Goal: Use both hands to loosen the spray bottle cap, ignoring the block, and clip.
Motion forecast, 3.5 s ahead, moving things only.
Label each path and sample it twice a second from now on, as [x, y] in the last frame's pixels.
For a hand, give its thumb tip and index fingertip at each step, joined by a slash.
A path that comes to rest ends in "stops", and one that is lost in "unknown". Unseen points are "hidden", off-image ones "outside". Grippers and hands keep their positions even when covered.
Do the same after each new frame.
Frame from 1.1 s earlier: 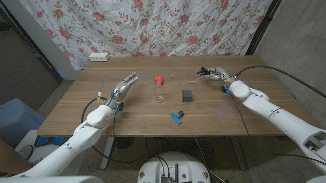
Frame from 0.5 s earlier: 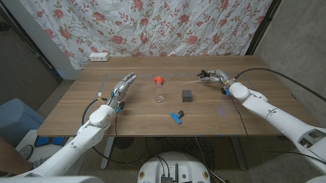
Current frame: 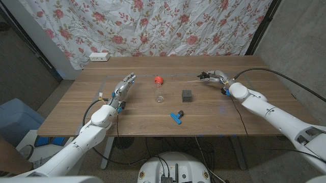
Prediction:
left robot hand: [135, 76]/[133, 73] [135, 76]/[133, 74] [135, 77]/[133, 74] [135, 76]/[134, 73] [134, 74]/[133, 71] [133, 71]/[132, 68] [133, 69]/[132, 66] [133, 67]/[132, 65]
right robot hand: [201, 80]/[206, 74] [200, 81]/[202, 75] [200, 81]/[203, 72] [199, 78]/[204, 68] [201, 72]/[206, 64] [203, 68]/[207, 61] [206, 68]/[206, 60] [208, 69]/[206, 59]

